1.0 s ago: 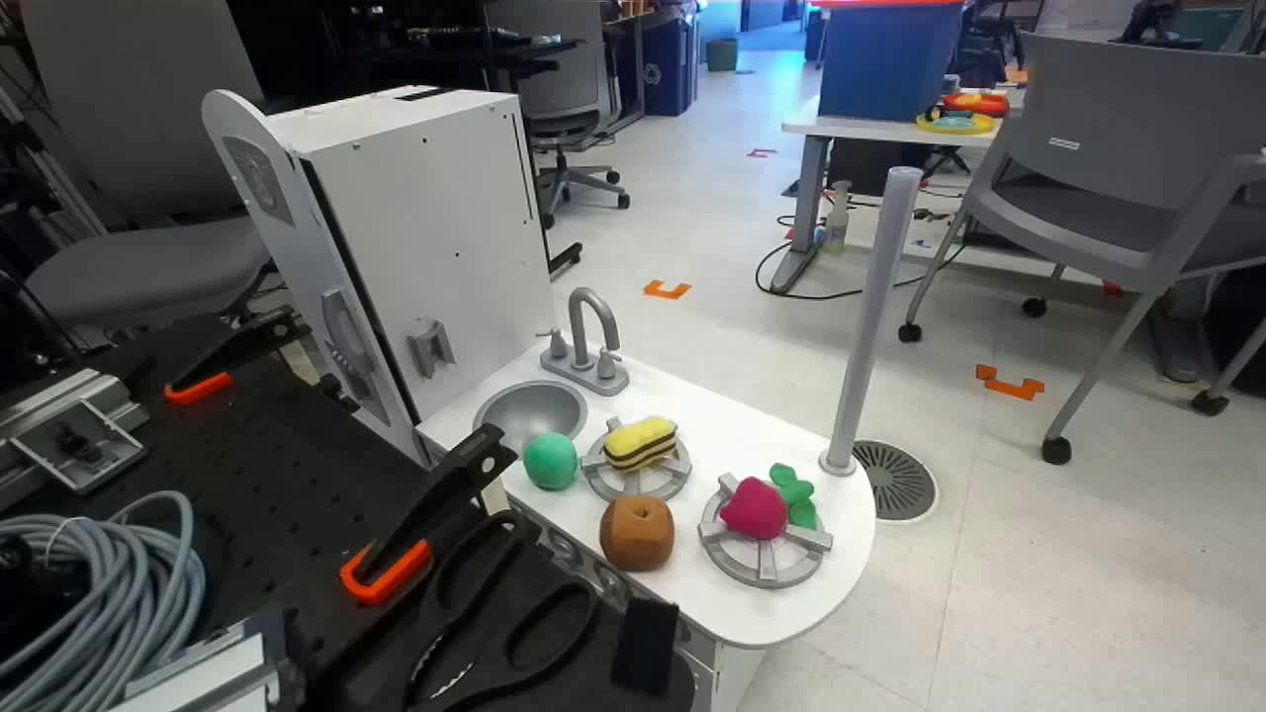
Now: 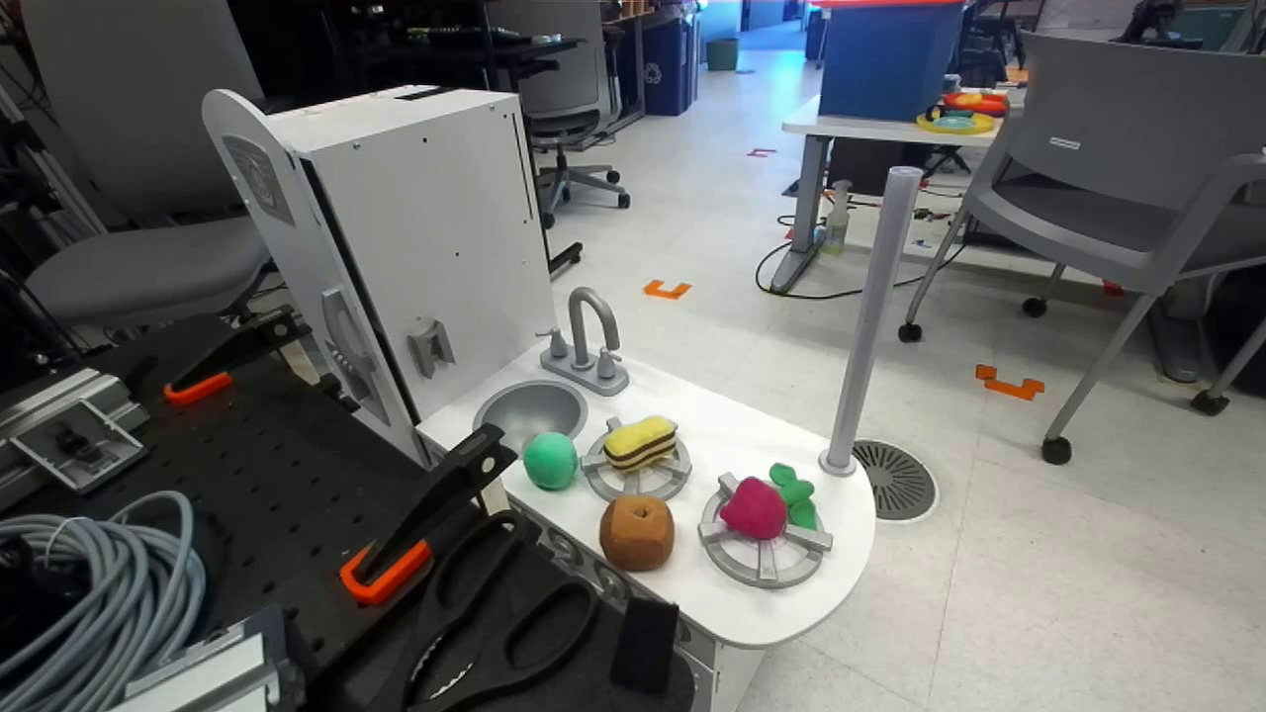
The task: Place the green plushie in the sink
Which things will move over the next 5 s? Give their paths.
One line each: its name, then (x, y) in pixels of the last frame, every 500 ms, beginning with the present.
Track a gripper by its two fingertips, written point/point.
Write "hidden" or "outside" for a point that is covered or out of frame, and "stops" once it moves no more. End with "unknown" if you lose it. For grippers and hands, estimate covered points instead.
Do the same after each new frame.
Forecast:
green plush ball: (550, 461) (550, 461) (550, 461) (550, 461) (548, 457) (541, 441) (532, 411) (538, 404) (542, 419) (538, 422) (525, 427)
gripper: outside (523, 202)/(452, 217) (580, 354)/(520, 352) (566, 416)/(515, 404) (566, 456)/(523, 445) (561, 456)/(544, 452) (541, 415)/(531, 413) (548, 411)/(538, 408) (551, 425)/(542, 422) (559, 424)/(532, 417) (558, 415)/(510, 405)

